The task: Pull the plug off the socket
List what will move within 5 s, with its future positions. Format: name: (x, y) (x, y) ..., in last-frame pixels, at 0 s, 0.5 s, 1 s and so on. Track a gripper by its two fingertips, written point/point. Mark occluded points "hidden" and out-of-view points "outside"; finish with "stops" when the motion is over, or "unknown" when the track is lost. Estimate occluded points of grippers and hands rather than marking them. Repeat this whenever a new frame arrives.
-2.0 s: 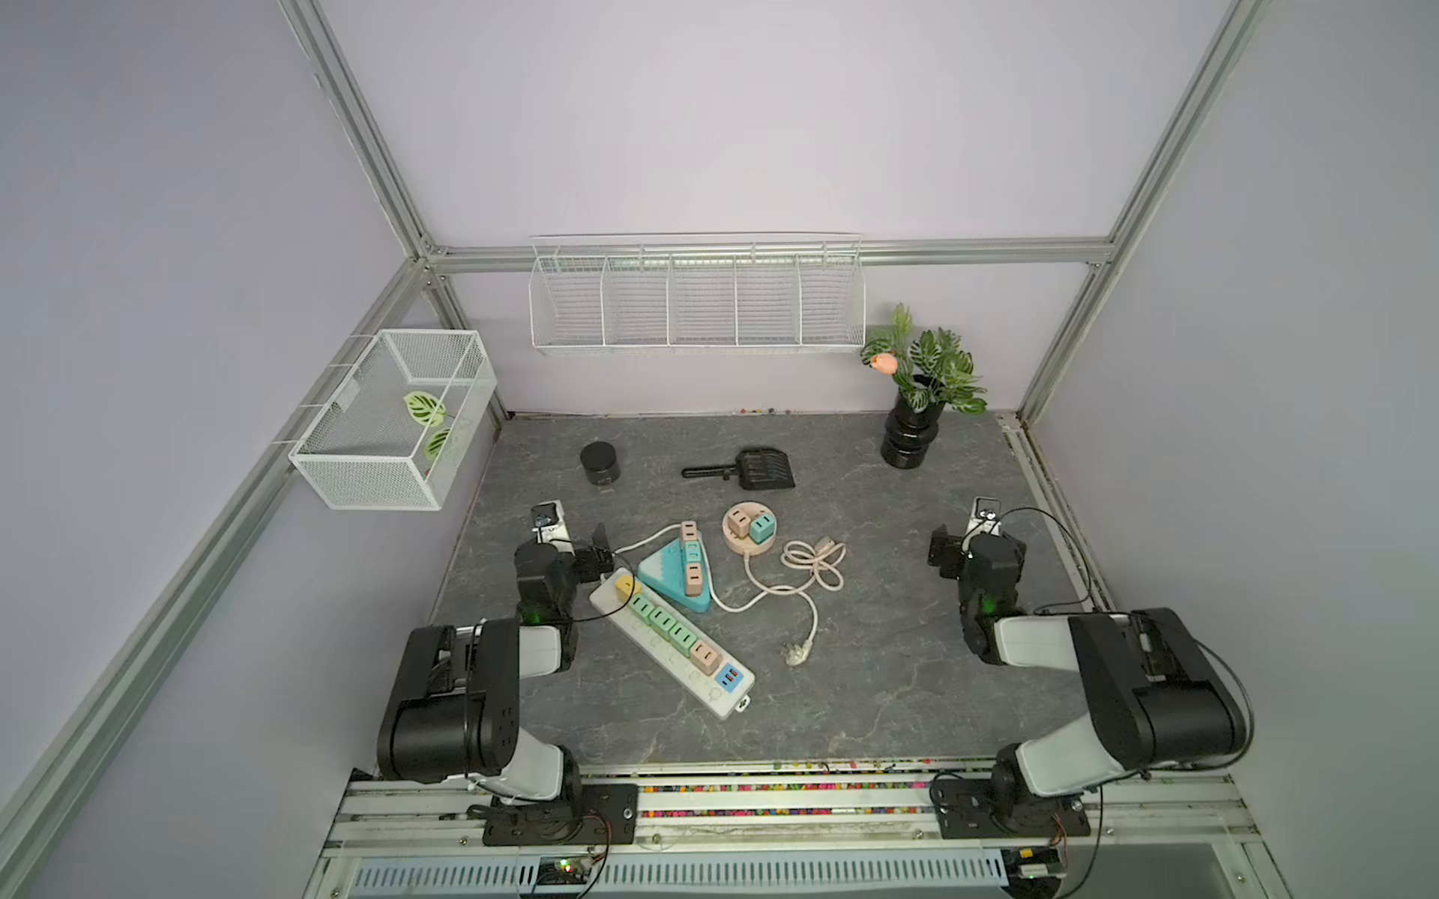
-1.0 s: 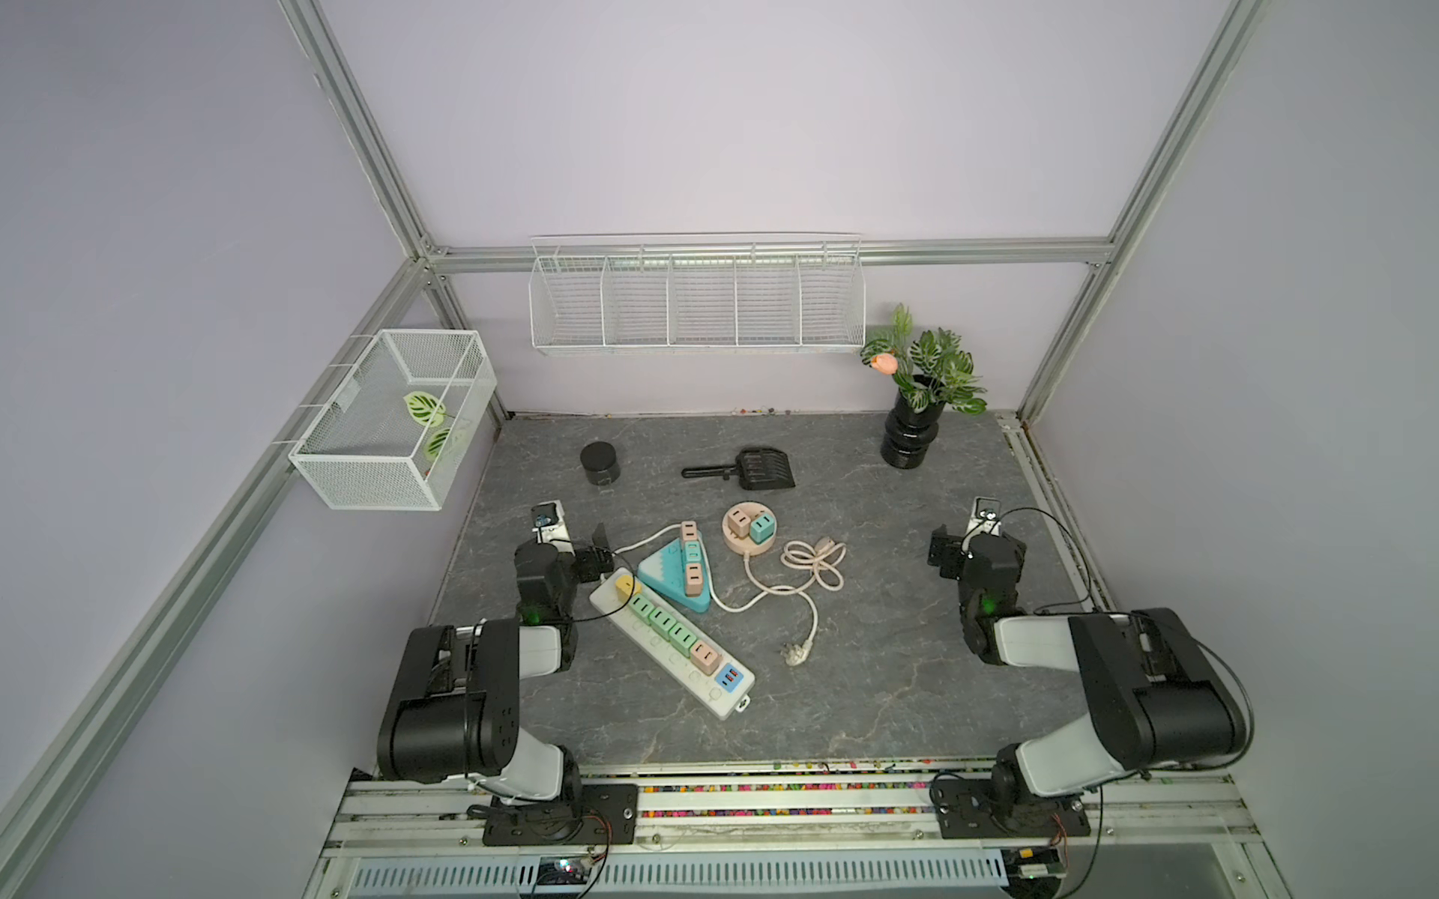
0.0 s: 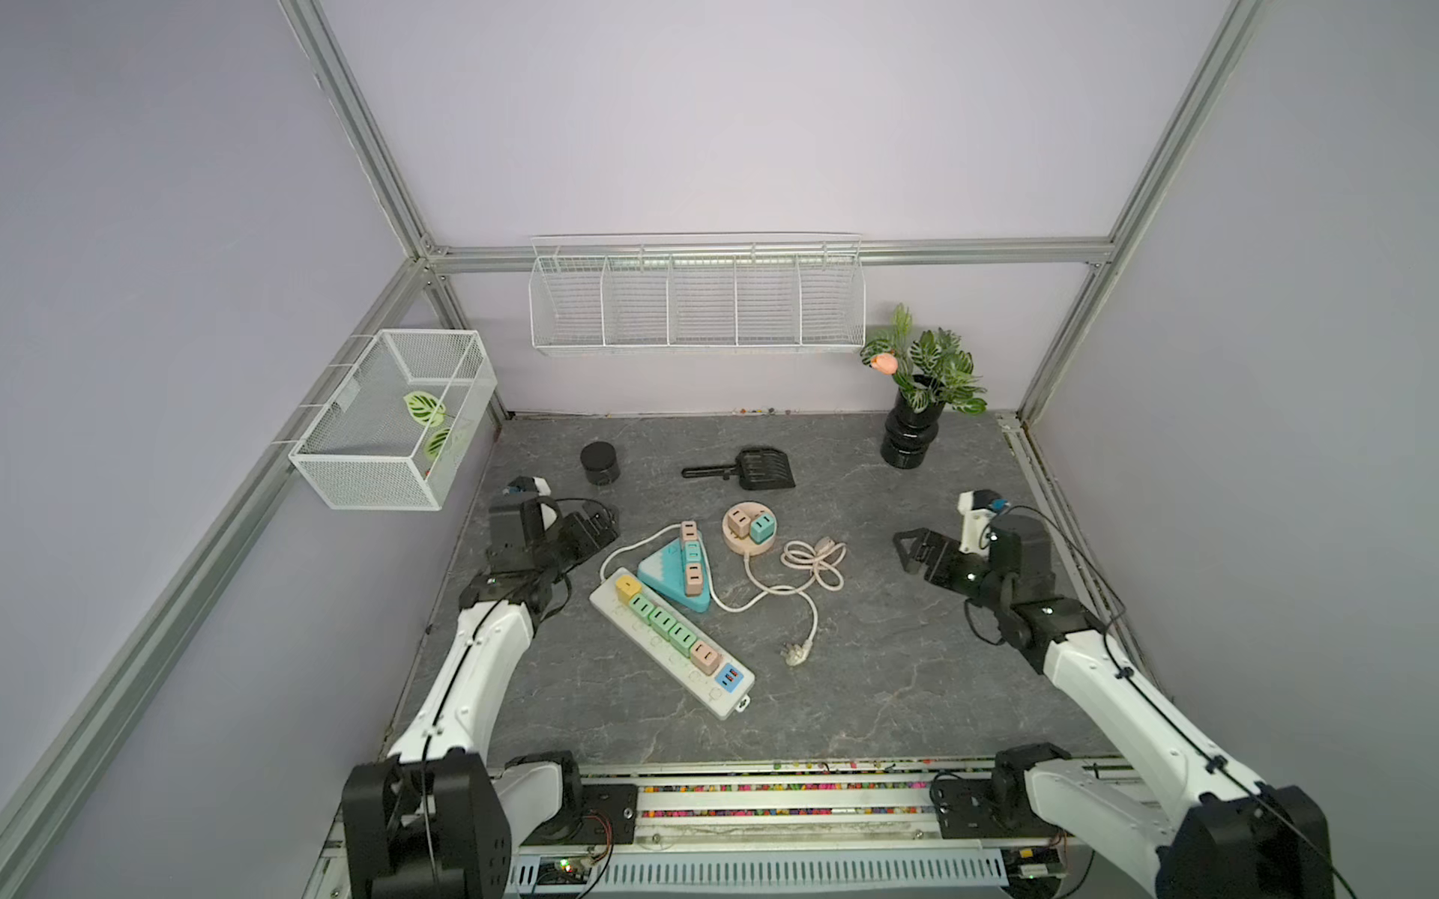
long white power strip: (672, 643) (672, 643) (673, 643) (699, 644) (749, 644) (760, 634) (764, 629) stops
teal triangular socket: (679, 569) (679, 569) (679, 569) (686, 561) (701, 542) (711, 528) (717, 524) stops
round pink socket with cord: (749, 528) (749, 528) (749, 528) (749, 528) (753, 527) (760, 522) (767, 517) stops
pink plug: (704, 656) (704, 656) hidden hidden hidden hidden hidden hidden hidden (852, 614) (856, 583)
green plug: (684, 636) (684, 636) (684, 636) (711, 638) (763, 640) (773, 630) (778, 625) stops
green plug: (663, 620) (663, 620) (663, 620) (690, 623) (743, 623) (755, 609) (760, 605) stops
green plug: (643, 605) (643, 605) (644, 605) (672, 607) (723, 607) (737, 593) (742, 587) stops
yellow plug: (627, 587) (627, 587) (627, 587) (654, 589) (705, 589) (720, 575) (726, 569) stops
left gripper: (603, 508)/(616, 533) (591, 551)/(621, 562) (592, 582)/(614, 596) (627, 596)/(648, 609) (707, 624)/(724, 639) (749, 628)/(764, 650) (751, 629)/(764, 652) (758, 627)/(771, 650) (767, 623)/(780, 645) (749, 605)/(767, 634) (697, 589)/(705, 612)
right gripper: (904, 569)/(895, 535) (771, 706)/(735, 674) (719, 681)/(688, 652) (744, 682)/(717, 657) (796, 683)/(773, 660) (802, 674)/(780, 650) (801, 668)/(780, 645) (807, 668)/(787, 645) (812, 663)/(791, 641) (861, 641)/(845, 614) (870, 596)/(856, 576)

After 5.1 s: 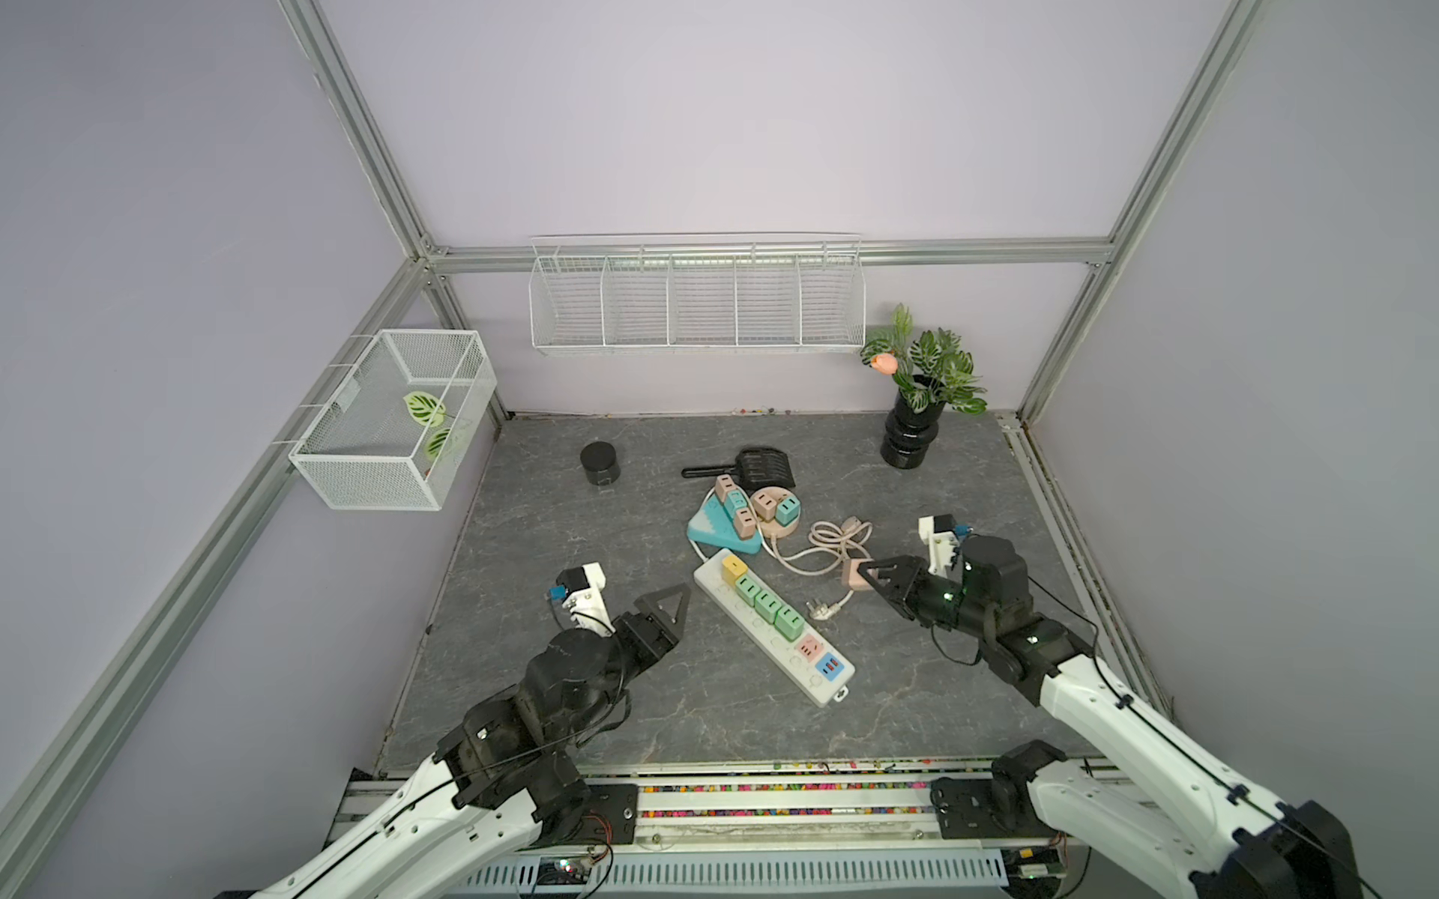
pink plug: (857, 575) (905, 569) (900, 535) stops
left gripper: (684, 584)/(688, 607) (701, 608)/(700, 636) (706, 607)/(704, 637) (708, 599)/(708, 629) (714, 612)/(716, 637) (719, 625)/(723, 644) (733, 622)/(740, 641) (736, 609)/(748, 630) (737, 603)/(749, 623) (741, 599)/(752, 619) (731, 592)/(739, 612)
right gripper: (872, 584)/(859, 566) (916, 580)/(905, 557) (918, 546)/(906, 524) (910, 561)/(892, 536) (821, 641)/(797, 608) (807, 654)/(781, 626) (805, 651)/(779, 622) (797, 645)/(774, 619) (789, 644)/(769, 620) (791, 640)/(773, 618) (841, 623)/(825, 601)

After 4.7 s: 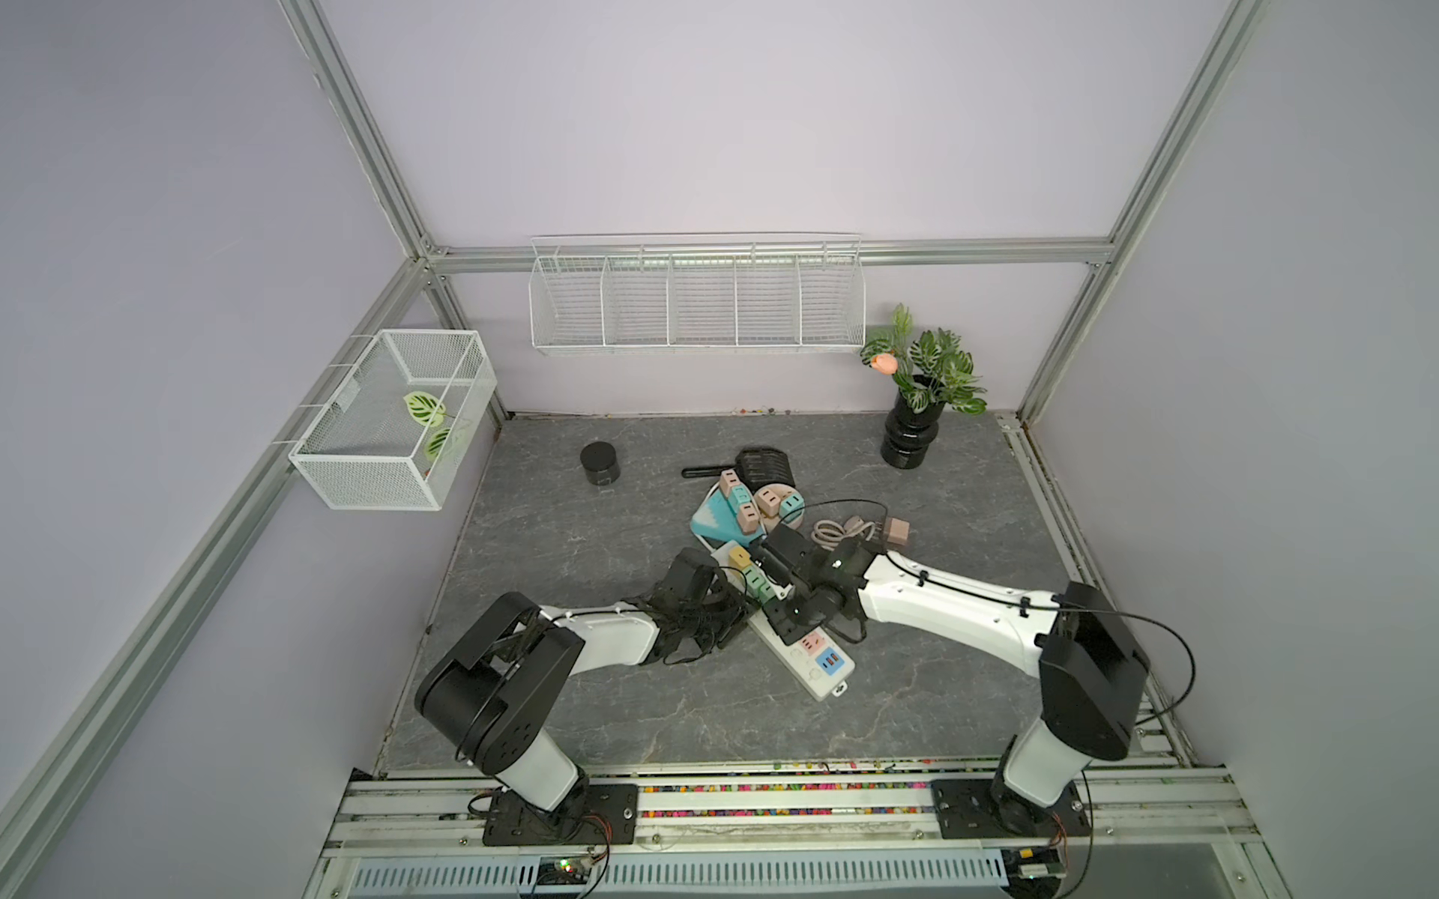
left gripper: (742, 598)/(753, 618) (725, 589)/(732, 610) (710, 593)/(711, 615) (700, 607)/(697, 632) (696, 605)/(695, 630) (700, 603)/(698, 628) (705, 608)/(703, 631) (697, 607)/(695, 632) (699, 609)/(697, 632) (711, 606)/(717, 627) (724, 601)/(734, 621)
right gripper: (794, 638)/(776, 616) (864, 616)/(850, 593) (912, 597)/(900, 574) (917, 584)/(906, 562) (914, 578)/(902, 549) (920, 576)/(905, 550) (823, 610)/(802, 581) (769, 616)/(744, 587) stops

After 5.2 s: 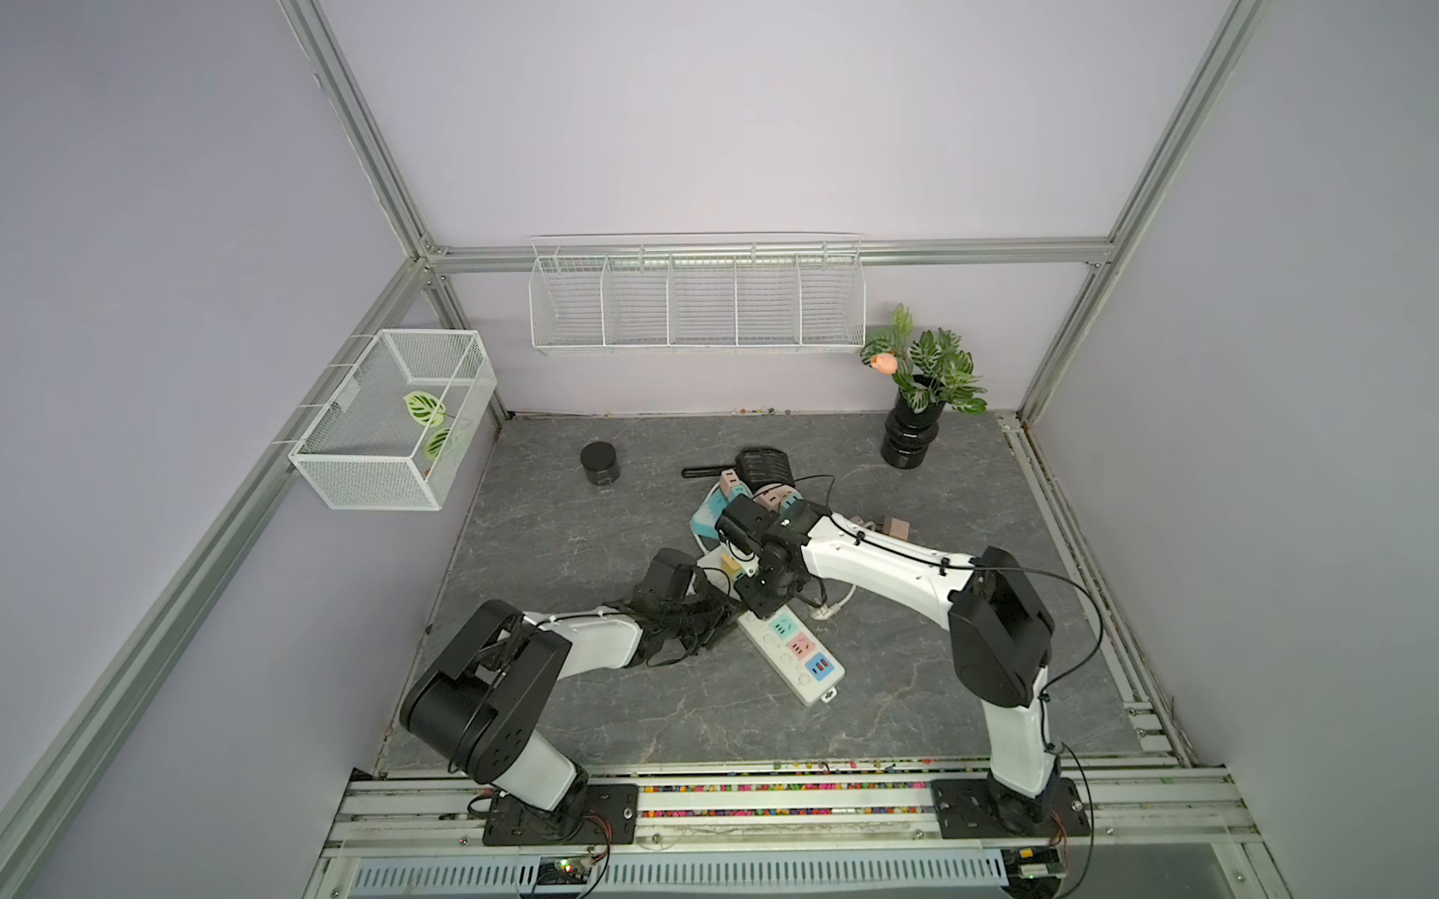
green plug: hidden hidden hidden hidden (836, 584) (870, 585) (902, 588) (895, 593) (895, 595) hidden hidden
left gripper: (728, 598)/(740, 618) (728, 591)/(740, 611) (733, 588)/(747, 606) (733, 585)/(748, 602) (720, 575)/(732, 591) (704, 583)/(716, 596) (689, 593)/(703, 602) (684, 593)/(699, 602) (689, 599)/(699, 610) stops
right gripper: (764, 614)/(744, 591) (764, 616)/(744, 593) (774, 606)/(755, 584) (788, 597)/(771, 574) (836, 601)/(824, 577) (883, 602)/(870, 579) (918, 603)/(904, 580) (908, 607)/(895, 580) (903, 596)/(884, 570) (859, 594)/(838, 569) (806, 595)/(784, 569)

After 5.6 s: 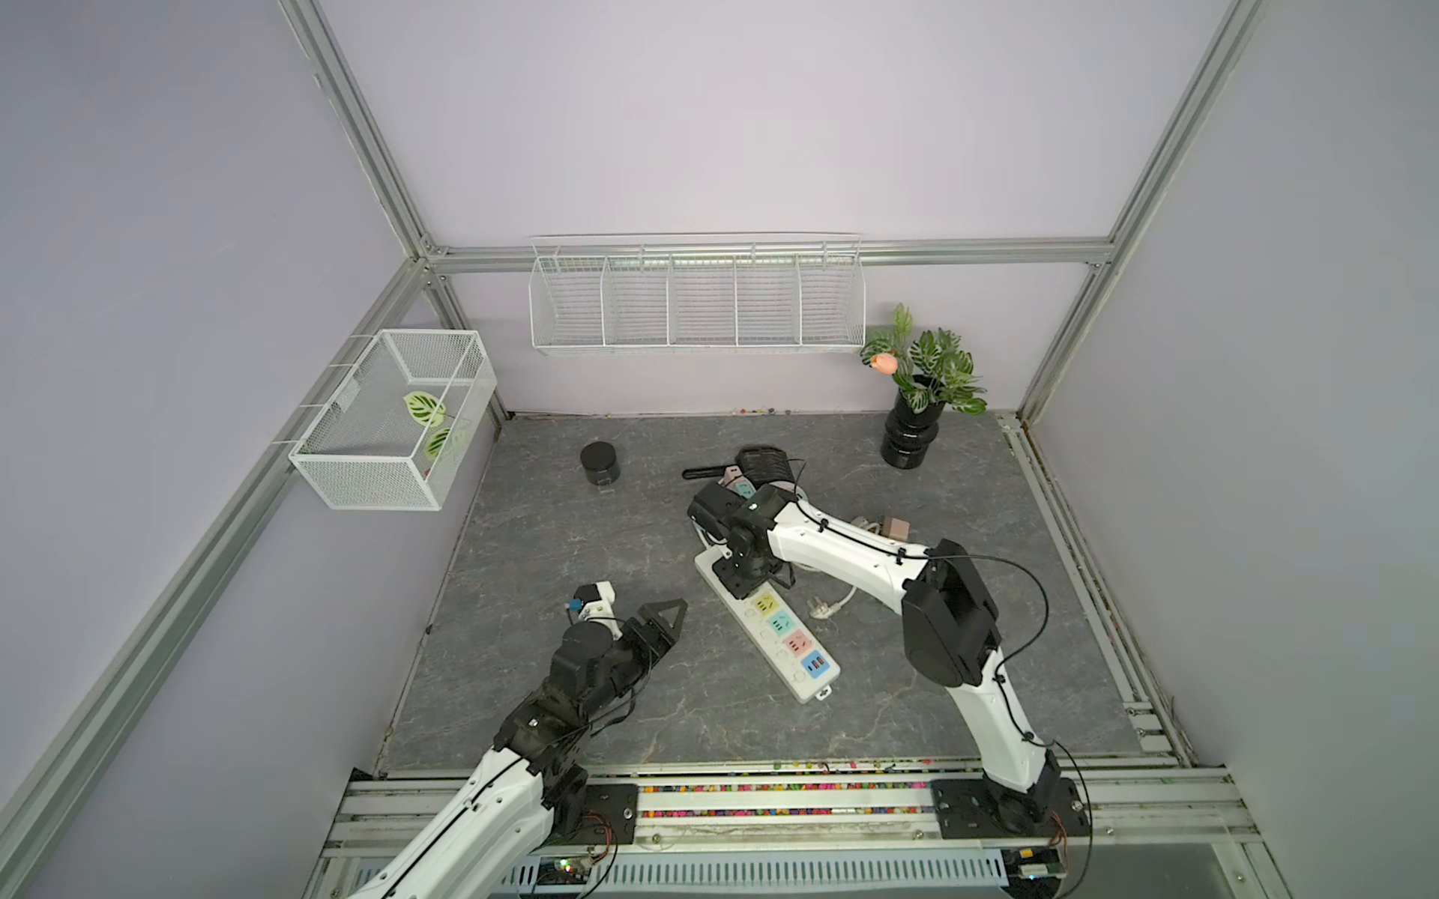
left gripper: (679, 600)/(686, 616) (698, 595)/(706, 611) (712, 583)/(722, 601) (711, 576)/(722, 596) (711, 577)/(724, 597) (711, 573)/(724, 592) (706, 569)/(717, 584) (706, 569)/(717, 584) (699, 564)/(713, 580) (694, 582)/(705, 594) (681, 581)/(690, 595)
right gripper: (742, 596)/(719, 569) (742, 596)/(720, 571) (742, 594)/(722, 572) (743, 589)/(723, 567) (748, 597)/(729, 573) (804, 615)/(787, 591) (913, 641)/(899, 618) (899, 636)/(884, 611) (913, 627)/(895, 600) (829, 594)/(807, 568) (741, 565)/(719, 538)

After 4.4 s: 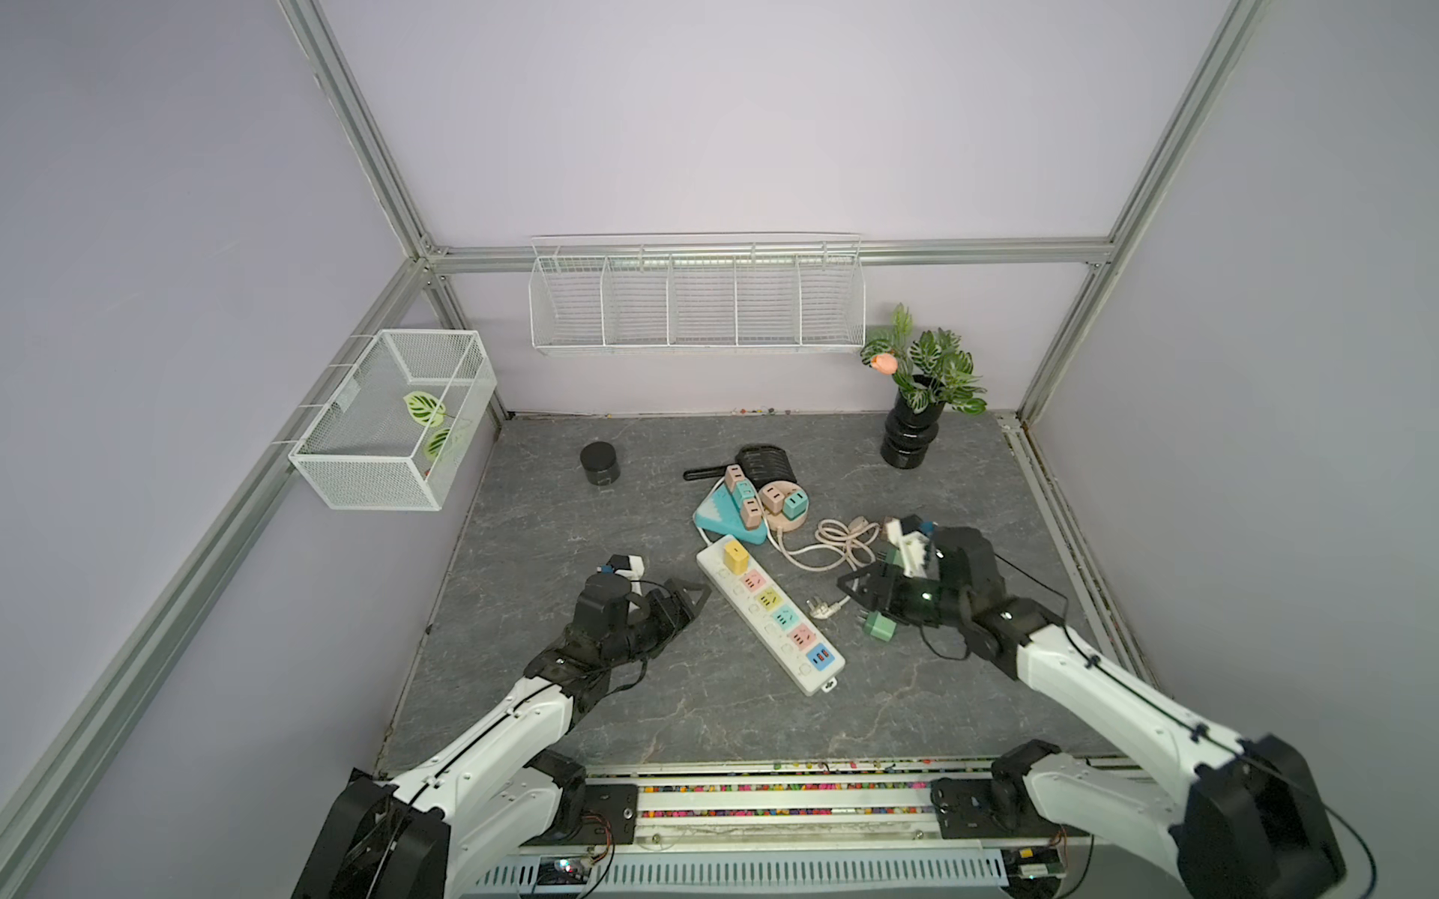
yellow plug: (735, 555) (735, 555) hidden hidden hidden hidden hidden hidden hidden hidden (850, 562)
left gripper: (697, 582)/(708, 593) (686, 582)/(695, 596) (668, 578)/(677, 593) (683, 568)/(693, 585) (699, 559)/(710, 577) (706, 556)/(718, 574) (709, 557)/(720, 575) (713, 555)/(724, 573) (715, 552)/(726, 570) (716, 540)/(727, 558) (717, 510)/(728, 526)
right gripper: (861, 605)/(839, 580) (742, 564)/(719, 537) (740, 566)/(717, 542) (741, 565)/(719, 542) (742, 565)/(721, 542) (740, 560)/(720, 538) (743, 562)/(723, 540) (749, 564)/(728, 542) (749, 558)/(729, 536) (773, 548)/(756, 525) (846, 573)/(832, 550)

